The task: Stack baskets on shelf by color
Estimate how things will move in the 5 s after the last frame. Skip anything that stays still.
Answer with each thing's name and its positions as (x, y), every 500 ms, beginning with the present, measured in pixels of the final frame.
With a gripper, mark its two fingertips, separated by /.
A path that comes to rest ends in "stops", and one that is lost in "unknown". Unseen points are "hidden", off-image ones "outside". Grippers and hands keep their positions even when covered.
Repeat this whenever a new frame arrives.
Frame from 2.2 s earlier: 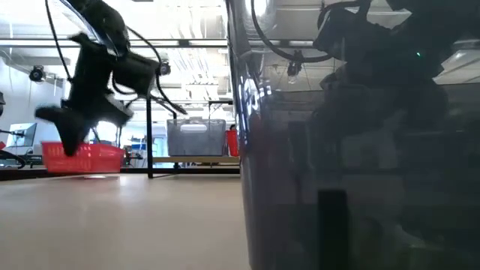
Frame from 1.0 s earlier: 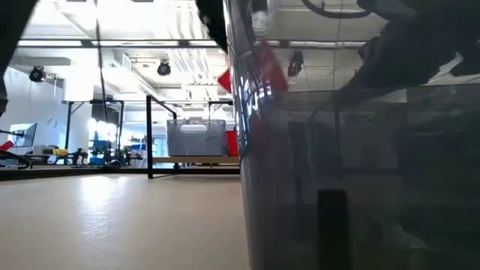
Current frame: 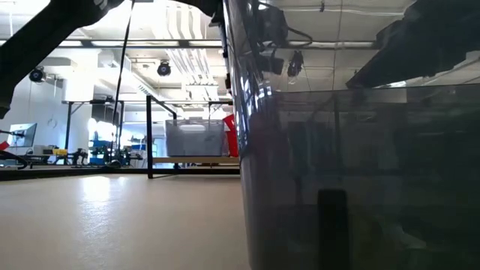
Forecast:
red slotted basket: (249, 130) (248, 132) (249, 134) (249, 133) (249, 132) (247, 136) (247, 142) stops
robot's left gripper: (243, 116)/(243, 116) (244, 117)/(244, 118) (244, 113)/(244, 115) (257, 110)/(257, 111) (253, 100)/(253, 100) (252, 112)/(252, 112) (251, 103)/(251, 106) (202, 80)/(203, 80) (175, 77)/(171, 74) (162, 86)/(153, 85) (135, 84)/(114, 79)
robot's right gripper: (340, 103)/(339, 103) (339, 103)/(338, 103) (339, 103)/(338, 103) (339, 103)/(338, 103) (339, 103)/(338, 103) (339, 102)/(338, 102) (339, 103)/(338, 103) (347, 129)/(347, 129) (320, 67)/(319, 69) (307, 98)/(308, 105) (313, 55)/(309, 71)

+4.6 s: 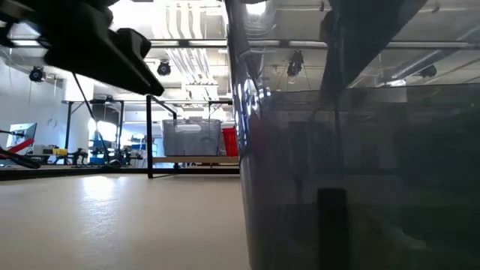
translucent gray bin with scooped sides: (375, 154) (377, 154) (378, 154) (291, 144) (223, 149) (182, 151) (184, 151) (182, 152) (152, 39) (175, 64) (195, 89)
robot's left gripper: (160, 89)/(149, 87) (130, 83)/(109, 77) (114, 65)/(91, 53) (116, 28)/(100, 15) outside (60, 25)/(12, 12) (111, 104)/(77, 106) (122, 166)/(103, 172) (136, 27)/(136, 27) (192, 40)/(192, 40) (196, 91)/(196, 91)
robot's right gripper: (315, 117)/(313, 120) (323, 46)/(316, 65) (327, 154)/(322, 153) (205, 145)/(205, 145) (133, 118)/(132, 110) (221, 24)/(218, 31) outside outside/(323, 1) (320, 5)/(322, 8) (317, 13)/(319, 15) (313, 12)/(315, 16)

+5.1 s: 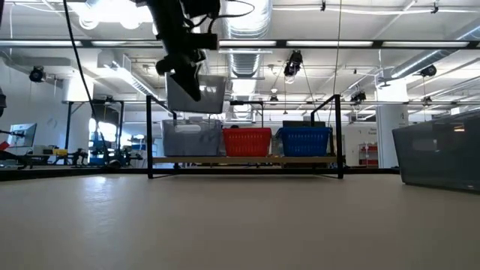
translucent gray bin with scooped sides: (196, 94) (193, 105) (189, 119) (188, 129) stops
red slotted basket: hidden hidden hidden hidden hidden hidden hidden (81, 136) (246, 147) (251, 164) (251, 164)
robot's left gripper: (195, 96)/(195, 96) (189, 109)/(189, 109) (191, 109)/(189, 111) (188, 80)/(186, 81) (84, 14)/(60, 5) outside outside outside (252, 128)/(252, 128) (246, 100)/(249, 92) (107, 37)/(91, 18)
robot's right gripper: (315, 17)/(316, 20) (315, 17)/(317, 22) (315, 17)/(317, 22) (317, 23)/(318, 27) (323, 32)/(323, 34) (307, 43)/(310, 42) (300, 47)/(304, 45) outside outside (355, 58)/(352, 61) (242, 140)/(248, 130)

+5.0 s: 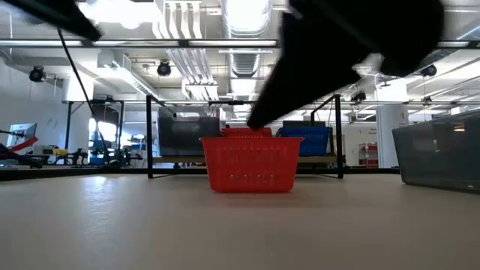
red slotted basket: (251, 164) (252, 164) (247, 113) (249, 92) (247, 120) (249, 129) (250, 137) (250, 137) (250, 137) (249, 137) (245, 136)
robot's left gripper: (107, 37)/(91, 18) (49, 86)/(19, 62) (54, 90)/(26, 69) (54, 102)/(26, 84) (54, 101)/(27, 84) (54, 100)/(27, 82) (54, 100)/(27, 81) (58, 99)/(32, 80) stops
robot's right gripper: (242, 140)/(248, 130) (225, 157)/(229, 152) (234, 106)/(234, 106) (239, 79)/(239, 79) (239, 110)/(239, 110) (243, 114)/(243, 114) (242, 115)/(243, 113) (246, 120)/(247, 118) (253, 127)/(253, 125) (253, 126)/(253, 126) (246, 122)/(246, 122)

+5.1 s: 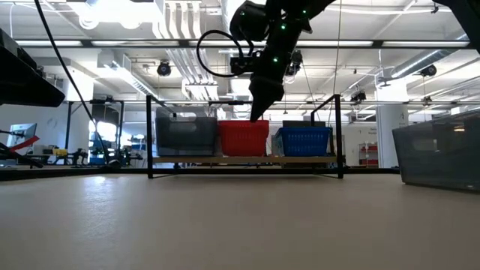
blue slotted basket: hidden hidden hidden hidden hidden hidden hidden (371, 36) (281, 67) (297, 105) (301, 124)
robot's left gripper: (59, 98)/(33, 78) (59, 98)/(33, 78) (59, 98)/(33, 78) (59, 98)/(33, 78) (75, 93)/(57, 76) (86, 91)/(71, 75) (88, 80)/(71, 61) (90, 69)/(71, 48) stops
robot's right gripper: (246, 123)/(246, 122) (251, 126)/(252, 123) (282, 110)/(282, 110) (454, 51)/(448, 53) outside outside outside outside (273, 63)/(273, 63) (283, 103)/(283, 103) (287, 123)/(287, 123)

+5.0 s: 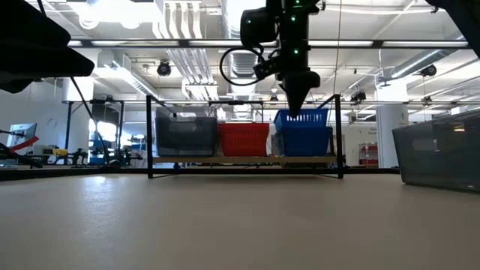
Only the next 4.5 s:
blue slotted basket: (301, 124) (303, 134) stops
translucent gray bin with handle slot: (457, 151) (457, 151) (457, 151) (457, 151) (457, 150) (420, 149) (256, 149) (126, 150) stops
robot's left gripper: (89, 68)/(69, 45) (90, 66)/(69, 43) (90, 66)/(70, 42) (90, 67)/(69, 43) (100, 69)/(85, 46) (99, 66)/(83, 42) outside outside outside outside
robot's right gripper: (287, 123)/(287, 123) (286, 124)/(285, 121) (293, 92)/(291, 93) outside/(478, 72) outside outside (188, 174)/(188, 174) (65, 131)/(71, 130) (162, 68)/(167, 71) (326, 126)/(322, 122)

